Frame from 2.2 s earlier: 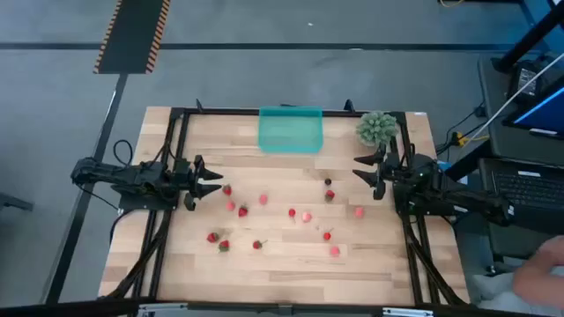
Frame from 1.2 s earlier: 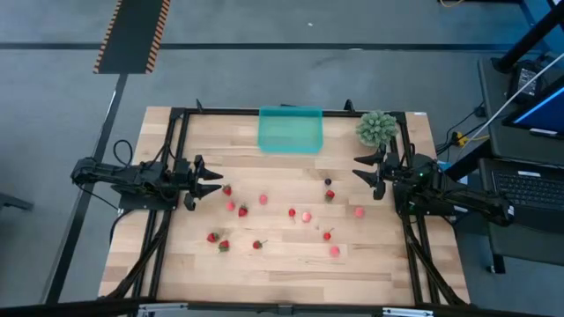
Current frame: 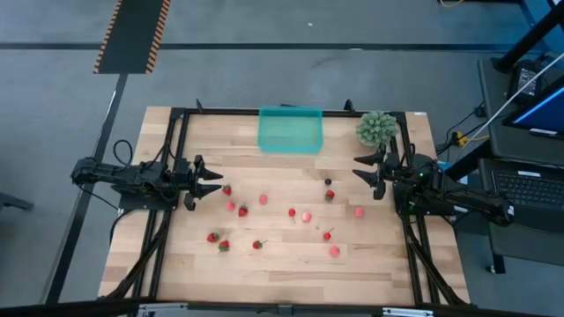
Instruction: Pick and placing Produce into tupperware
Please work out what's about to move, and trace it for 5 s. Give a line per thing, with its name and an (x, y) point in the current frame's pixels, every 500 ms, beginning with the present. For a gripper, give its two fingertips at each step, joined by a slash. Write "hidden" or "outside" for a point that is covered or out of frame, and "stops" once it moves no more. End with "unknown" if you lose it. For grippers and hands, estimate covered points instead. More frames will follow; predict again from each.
robot's left gripper: (224, 178)/(222, 186) (224, 178)/(222, 186) (224, 176)/(223, 184) (223, 172)/(223, 180) (218, 157)/(220, 166) (212, 155)/(210, 168) (226, 156)/(228, 171) (237, 159)/(239, 174) stops
robot's right gripper: (353, 171)/(354, 160) (354, 170)/(355, 159) (361, 181)/(357, 170) (366, 187)/(360, 174) (372, 177)/(366, 165) (348, 171)/(347, 155) (350, 173)/(354, 162) (351, 198)/(359, 191) (352, 207)/(366, 200) (355, 210)/(368, 201) (355, 210)/(370, 204)

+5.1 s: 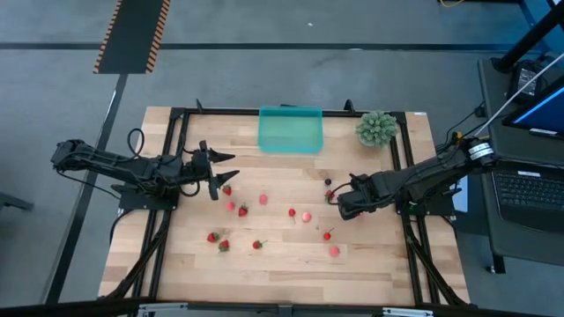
pink raspberry: (359, 212) (359, 212) hidden hidden hidden hidden hidden hidden (338, 203) (334, 206) (326, 196)
robot's right gripper: (355, 210)/(371, 206) (353, 213)/(369, 210) (353, 214)/(369, 211) (353, 217)/(369, 215) (352, 214)/(367, 213) (352, 214)/(366, 214) (355, 212)/(362, 212) (349, 211)/(354, 209) (338, 208)/(342, 205) (331, 212)/(330, 206) (326, 204)/(325, 197)

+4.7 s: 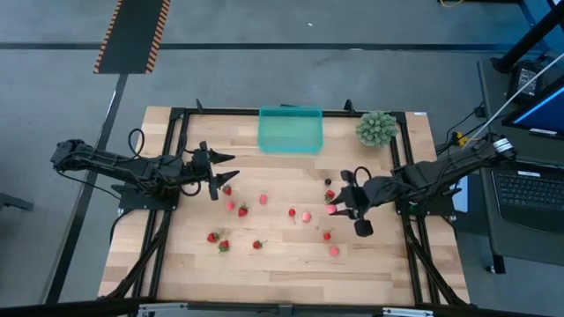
pink raspberry: (331, 209) (323, 188) (316, 164) (306, 143) (295, 121) hidden hidden hidden hidden hidden hidden
robot's right gripper: (329, 214)/(328, 207) (318, 192)/(318, 185) (311, 167)/(312, 162) (302, 145)/(304, 140) (291, 122)/(294, 119) (291, 121)/(295, 119) (299, 126)/(303, 124) (300, 126)/(304, 124) (298, 127)/(306, 123) (296, 121)/(306, 116) (298, 126)/(307, 117)

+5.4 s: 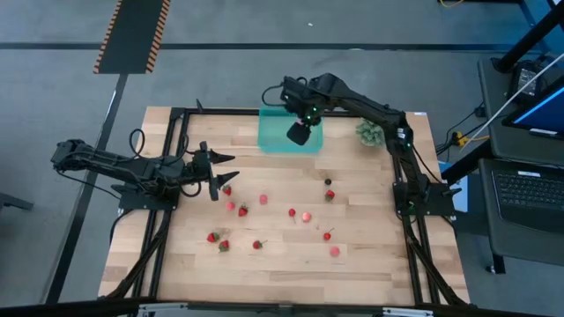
robot's right gripper: (302, 134)/(309, 123) (303, 152)/(308, 137) (332, 186)/(336, 171) (332, 208)/(336, 193) (326, 214)/(329, 199) (322, 214)/(326, 200) (320, 216)/(323, 202) (317, 219)/(322, 205) (330, 197)/(340, 188) (328, 187)/(338, 179) (325, 185)/(335, 177)

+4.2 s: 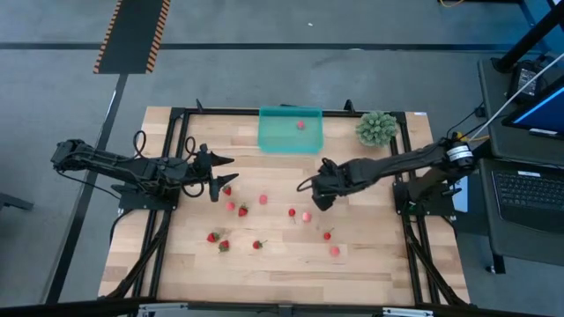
robot's right gripper: (327, 191)/(338, 183) (324, 185)/(334, 177) (323, 187)/(333, 180) (323, 185)/(331, 180) (324, 183)/(329, 180) (311, 175)/(315, 171) (293, 142)/(298, 139) (287, 133)/(291, 130) (290, 131)/(295, 128) (295, 133)/(300, 130) (298, 138)/(302, 135)

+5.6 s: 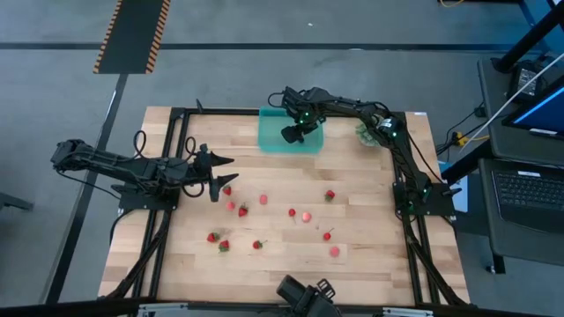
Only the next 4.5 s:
robot's right gripper: (297, 139)/(305, 134) (300, 130)/(307, 125) (300, 143)/(305, 136) (316, 158)/(320, 150) (326, 182)/(331, 174) (324, 195)/(328, 188) (325, 198)/(329, 187) (327, 207)/(329, 191) stops

